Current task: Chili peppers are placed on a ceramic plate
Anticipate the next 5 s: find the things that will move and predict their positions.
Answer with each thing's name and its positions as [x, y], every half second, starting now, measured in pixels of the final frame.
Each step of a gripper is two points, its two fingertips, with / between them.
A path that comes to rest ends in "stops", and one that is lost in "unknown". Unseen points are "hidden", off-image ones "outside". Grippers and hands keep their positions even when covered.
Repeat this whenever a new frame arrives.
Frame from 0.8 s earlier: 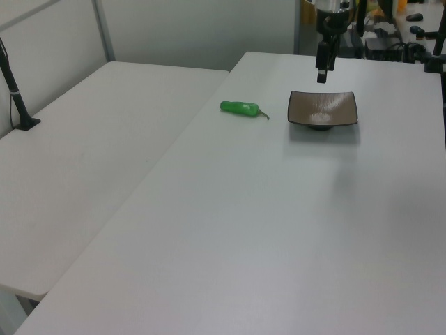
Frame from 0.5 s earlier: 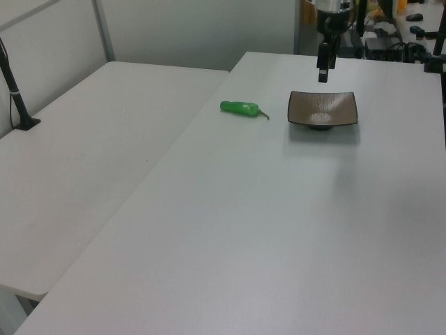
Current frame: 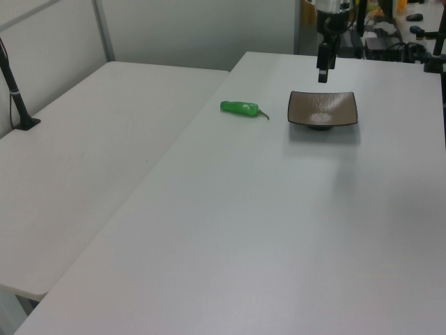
green chili pepper: [242, 109] [242, 109] [242, 109] [242, 109] [242, 109] [241, 109] [240, 105] [249, 92] [287, 89] [315, 102] [322, 111]
gripper: [330, 69]/[323, 82] [309, 70]/[300, 84] [276, 54]/[264, 65] [253, 73]/[240, 84] [252, 97]/[240, 109] [251, 108]/[241, 118] [246, 106]/[240, 112] [255, 93]/[249, 98] [292, 84]/[288, 90] [322, 84]/[320, 92] [332, 82]/[330, 94]

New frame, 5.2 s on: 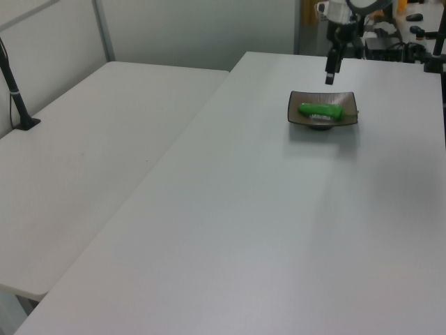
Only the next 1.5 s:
gripper: [336, 73]/[330, 84] [327, 62]/[315, 72] [323, 58]/[315, 73] [323, 58]/[315, 73]

